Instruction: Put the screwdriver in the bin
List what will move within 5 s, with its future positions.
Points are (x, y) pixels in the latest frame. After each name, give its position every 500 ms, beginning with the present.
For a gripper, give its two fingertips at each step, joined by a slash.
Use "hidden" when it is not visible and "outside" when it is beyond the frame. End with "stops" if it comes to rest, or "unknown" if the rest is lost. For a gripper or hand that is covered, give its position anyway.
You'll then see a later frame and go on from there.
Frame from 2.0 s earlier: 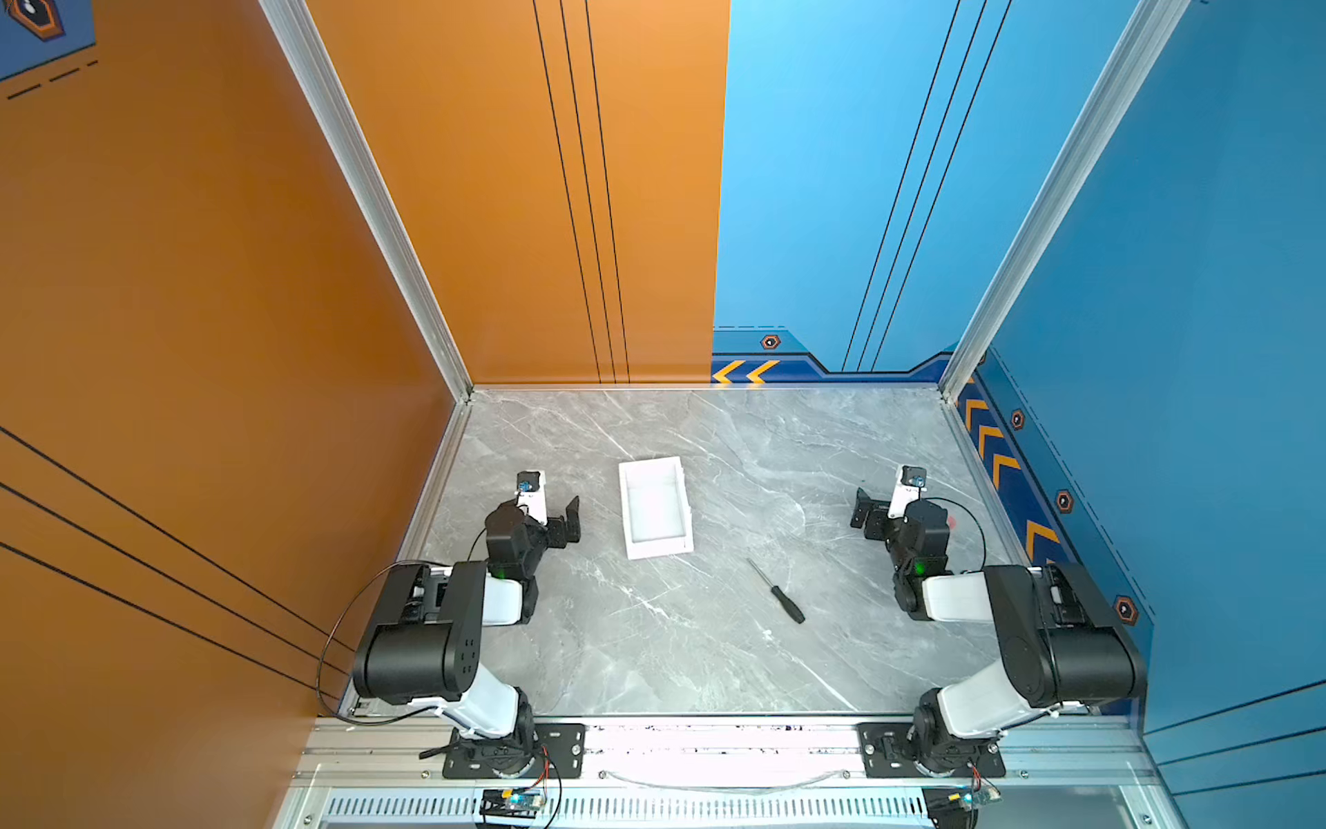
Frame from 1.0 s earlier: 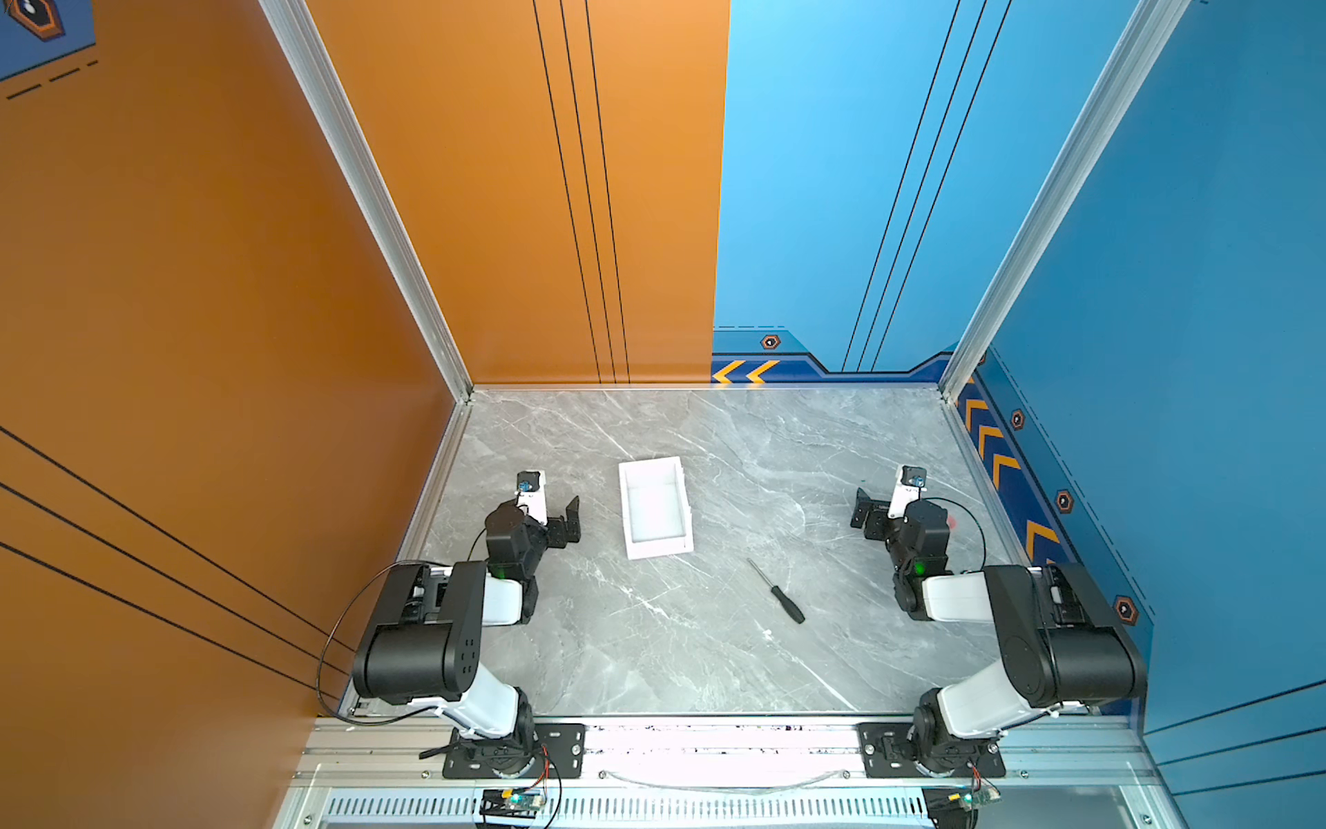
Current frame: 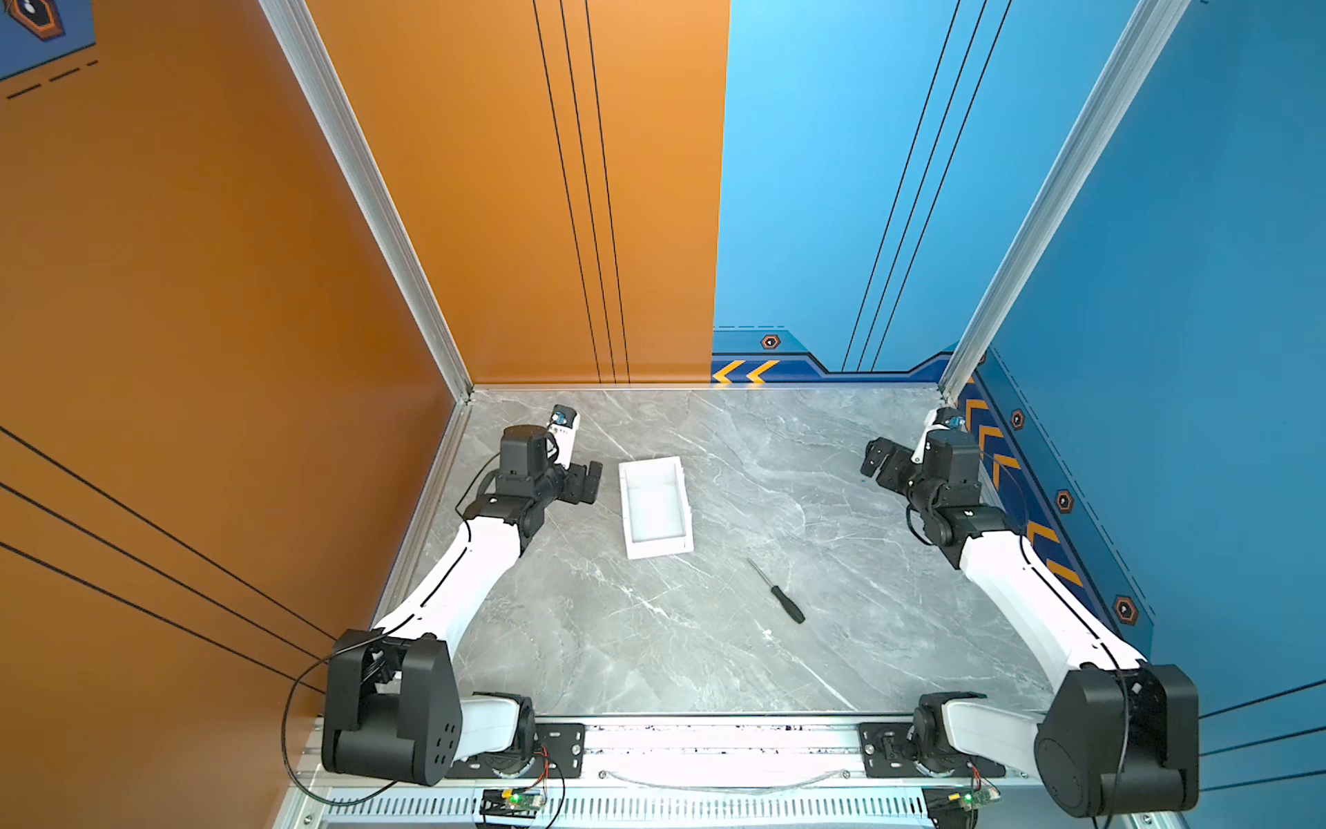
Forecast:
left gripper: (599, 464)/(593, 502) (615, 499)/(603, 537) (614, 502)/(600, 540) (612, 505)/(598, 544) (610, 505)/(596, 545) (606, 502)/(593, 543) (603, 499)/(590, 541) (596, 493)/(585, 534) (585, 482)/(577, 523) stops
right gripper: (872, 441)/(864, 473) (796, 522)/(796, 562) (783, 552)/(787, 589) (771, 581)/(778, 617) (764, 590)/(773, 626) (763, 589)/(771, 624) (758, 566)/(765, 603) (714, 520)/(722, 558) (649, 499)/(661, 534) stops

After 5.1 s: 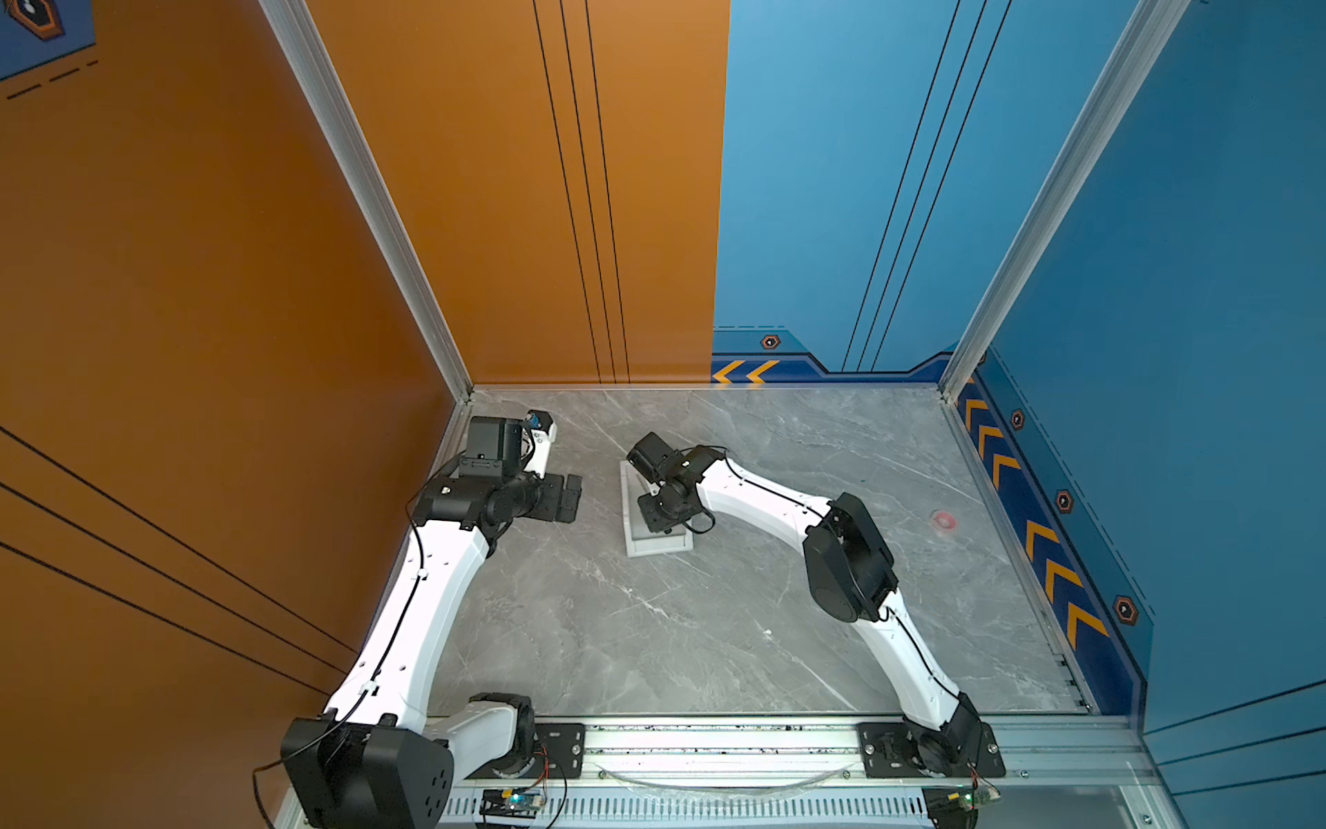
left gripper: (580, 477)/(574, 520) (580, 477)/(574, 520) (580, 477)/(574, 520) (580, 477)/(574, 520) (574, 479)/(570, 520) (557, 499)/(561, 538) (563, 509)/(568, 545) (568, 503)/(574, 538) stops
right gripper: (640, 499)/(653, 531) (640, 504)/(653, 535) (640, 504)/(655, 535) (638, 485)/(651, 516) (677, 448)/(688, 487) (791, 471)/(790, 509) (850, 498)/(843, 536) (870, 502)/(860, 540) (863, 493)/(856, 527) stops

